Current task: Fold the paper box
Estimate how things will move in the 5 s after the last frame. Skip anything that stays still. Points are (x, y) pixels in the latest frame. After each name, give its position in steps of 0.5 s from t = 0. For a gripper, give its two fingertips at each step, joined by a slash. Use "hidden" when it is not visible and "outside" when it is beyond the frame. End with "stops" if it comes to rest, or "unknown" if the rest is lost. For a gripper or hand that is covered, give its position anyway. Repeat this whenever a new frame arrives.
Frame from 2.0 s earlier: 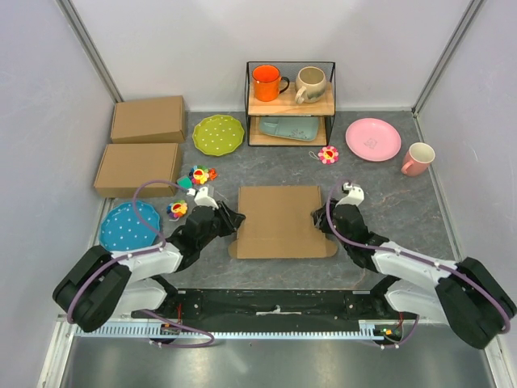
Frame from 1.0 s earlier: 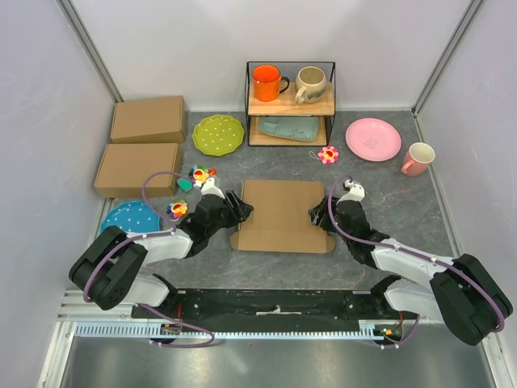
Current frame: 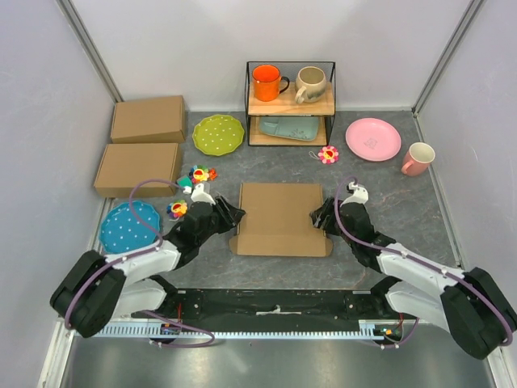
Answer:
robot's left gripper: (235, 214)/(243, 211) (224, 204)/(233, 200) (220, 221)/(220, 221) (223, 209)/(236, 201) (238, 217)/(241, 215) (235, 216)/(241, 212) (222, 203)/(226, 200) (226, 216)/(226, 216) (230, 215)/(230, 215) (235, 222)/(235, 222) (237, 224)/(237, 224)
robot's right gripper: (312, 213)/(327, 217) (320, 205)/(337, 208) (334, 224)/(335, 225) (320, 213)/(335, 217) (317, 219)/(322, 221) (316, 219)/(328, 222) (336, 206)/(339, 207) (330, 223)/(330, 223) (325, 227)/(325, 227) stops

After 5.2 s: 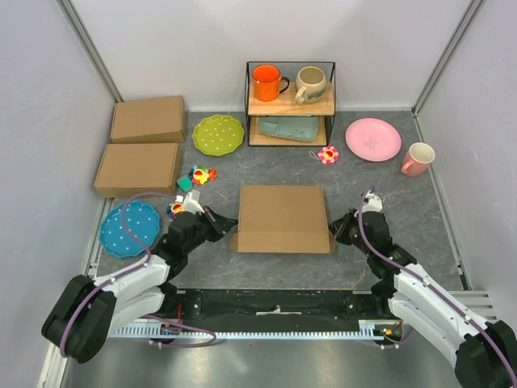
brown cardboard box: (283, 219) (285, 214) (288, 206) (286, 201) (288, 205) (287, 211) (283, 206) (285, 204) (286, 206) (287, 210) (287, 210)
robot's left gripper: (237, 221)/(237, 221) (235, 213)/(235, 213) (237, 195)/(237, 195) (236, 196)/(236, 196) (237, 202)/(237, 202) (239, 211)/(239, 211) (235, 203)/(236, 202) (233, 198)/(237, 196) (233, 201)/(237, 199) (227, 206)/(233, 203) (204, 201)/(212, 197)
robot's right gripper: (327, 225)/(327, 225) (330, 212)/(330, 212) (332, 205)/(332, 205) (333, 193)/(333, 193) (335, 197)/(335, 197) (332, 203)/(332, 203) (330, 194)/(337, 196) (336, 190)/(348, 193) (337, 189)/(351, 191) (344, 192)/(360, 195) (356, 183)/(375, 186)

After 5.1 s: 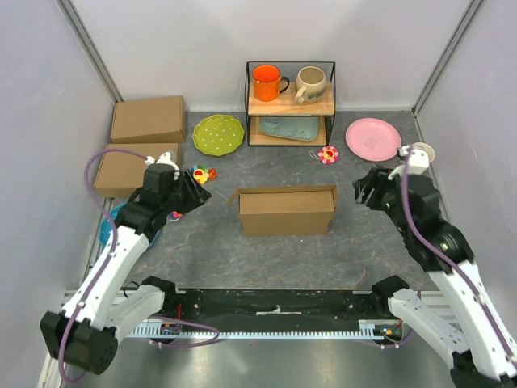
robot's left gripper: (200, 199)/(209, 195) (206, 184)/(215, 184) (217, 189)/(224, 192) (224, 193)/(232, 197) (237, 198)/(238, 199) (238, 196)/(238, 196) (239, 192)/(239, 192) (241, 191)/(241, 191) (242, 191)/(242, 191) (244, 191)/(244, 191) (243, 197)/(243, 197)
robot's right gripper: (355, 181)/(374, 183) (335, 189)/(353, 187) (332, 197)/(349, 194) (331, 197)/(348, 194) (331, 195)/(348, 193) (332, 192)/(348, 191) (335, 196)/(339, 196) stops

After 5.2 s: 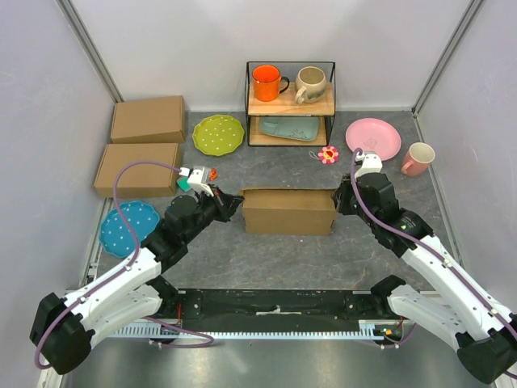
robot's right gripper: (333, 195)/(337, 194) (338, 191)/(339, 191) (341, 195)/(341, 195) (338, 199)/(348, 199) (342, 196)/(346, 196) (341, 197)/(341, 197) (338, 202)/(342, 203) (341, 189)/(356, 190) (338, 197)/(348, 197) (336, 205)/(346, 205) (338, 203)/(343, 203)

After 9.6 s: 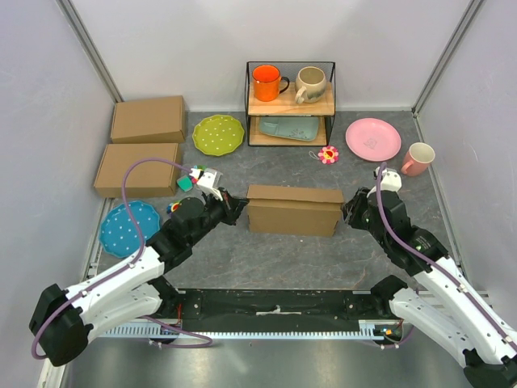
robot's left gripper: (247, 199)/(247, 199) (248, 199)/(248, 199) (249, 198)/(249, 198) (250, 198)/(250, 198) (250, 198)/(250, 198) (243, 204)/(248, 205) (233, 195)/(237, 196) (251, 178)/(251, 178) (255, 189)/(255, 189) (258, 191)/(258, 191) (261, 213)/(261, 213)
robot's right gripper: (343, 206)/(349, 207) (344, 203)/(348, 203) (346, 201)/(346, 201) (344, 204)/(344, 204) (345, 189)/(356, 190) (332, 197)/(337, 198) (332, 196)/(337, 196) (331, 199)/(336, 200) (328, 198)/(334, 199) (323, 198)/(329, 199) (323, 207)/(328, 207)

